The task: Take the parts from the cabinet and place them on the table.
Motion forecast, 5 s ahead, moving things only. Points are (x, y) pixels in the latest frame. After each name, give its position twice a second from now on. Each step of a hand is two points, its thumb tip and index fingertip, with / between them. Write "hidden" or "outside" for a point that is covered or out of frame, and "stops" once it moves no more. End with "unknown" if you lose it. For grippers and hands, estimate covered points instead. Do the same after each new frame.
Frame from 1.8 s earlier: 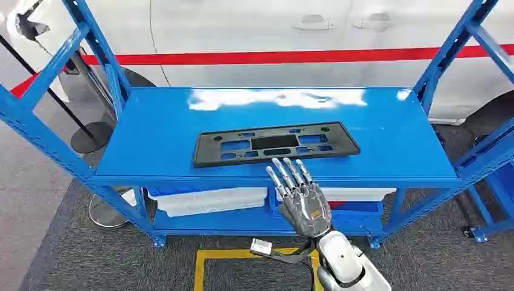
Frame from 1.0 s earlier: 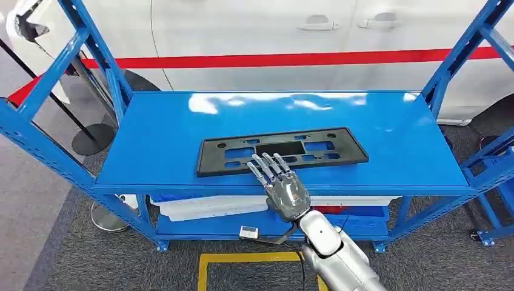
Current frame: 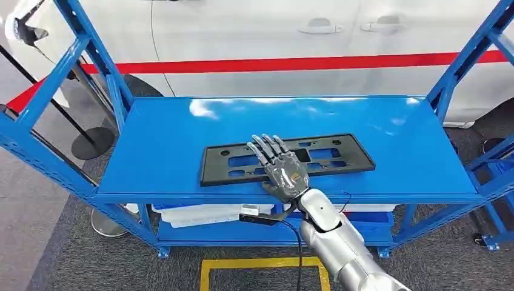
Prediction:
black license plate holder: (286, 159) (298, 162) (295, 159) (280, 145) (323, 147) (423, 190) (432, 224) (428, 230) (414, 222) (393, 207) (376, 198)
five-fingered robot hand: (263, 184)/(249, 144) (271, 182)/(256, 145) (280, 175)/(276, 151) (284, 168)/(289, 150) (327, 187)/(345, 176) (407, 229)/(437, 237) (435, 254)/(461, 262) (425, 260)/(450, 267) (399, 256)/(424, 263) (369, 246)/(393, 253) (349, 237)/(371, 243)

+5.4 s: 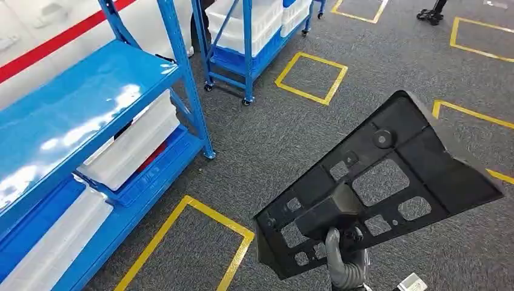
black license plate holder: (363, 191) (367, 193) (371, 195) (379, 197) (387, 199) (387, 202) (390, 203) (401, 207) (410, 209) (403, 206) (393, 179)
five-fingered robot hand: (333, 231)/(353, 236) (338, 232)/(357, 237) (343, 233)/(361, 239) (351, 234)/(370, 240) (360, 236)/(377, 243) (361, 240)/(379, 249) (365, 242)/(385, 252) (375, 247)/(395, 255) (383, 249)/(402, 256) (381, 245)/(400, 249) (377, 217)/(396, 217)

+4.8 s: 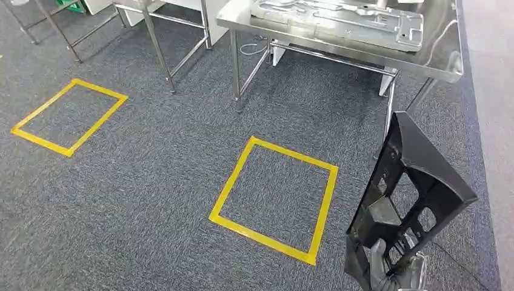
black license plate holder: (398, 203) (385, 141) (375, 128) (362, 133) (361, 136) (369, 135) (386, 129) (416, 117) (453, 100) (466, 94) (458, 93)
five-fingered robot hand: (379, 240)/(398, 244) (373, 182)/(394, 177) (372, 170)/(391, 164) (367, 171)/(385, 163) (368, 175)/(386, 165) (375, 175)/(393, 165) (386, 172)/(406, 164) (404, 166)/(426, 162) (437, 155)/(460, 155) (450, 149)/(474, 149) (443, 144)/(470, 141)

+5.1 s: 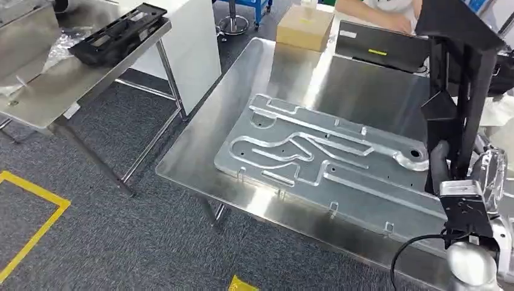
black license plate holder: (456, 93) (368, 145) (361, 154) (357, 154) (353, 154) (349, 154) (344, 138) (347, 123) (361, 112) (394, 110) (427, 112)
five-fingered robot hand: (442, 143)/(469, 139) (376, 172)/(387, 153) (353, 163)/(363, 148) (359, 166)/(375, 139) (365, 170)/(387, 130) (371, 173)/(398, 121) (386, 185)/(421, 140) (405, 206)/(444, 165) (418, 233)/(448, 187) (416, 252)/(441, 203) (409, 261)/(431, 211)
human hand: (406, 22)/(410, 31) (411, 25)/(414, 35) (406, 28)/(409, 38) (404, 29)/(407, 39) (402, 30)/(406, 40) (401, 31)/(404, 41) (394, 21)/(397, 30) (393, 14)/(396, 22) outside outside outside

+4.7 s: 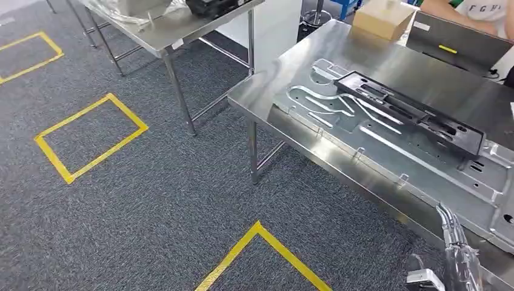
black license plate holder: (410, 113) (438, 111) (471, 112) (504, 114) hidden hidden hidden hidden hidden hidden hidden
five-fingered robot hand: (414, 256)/(438, 207) (406, 264)/(426, 214) outside outside outside outside outside outside outside outside outside

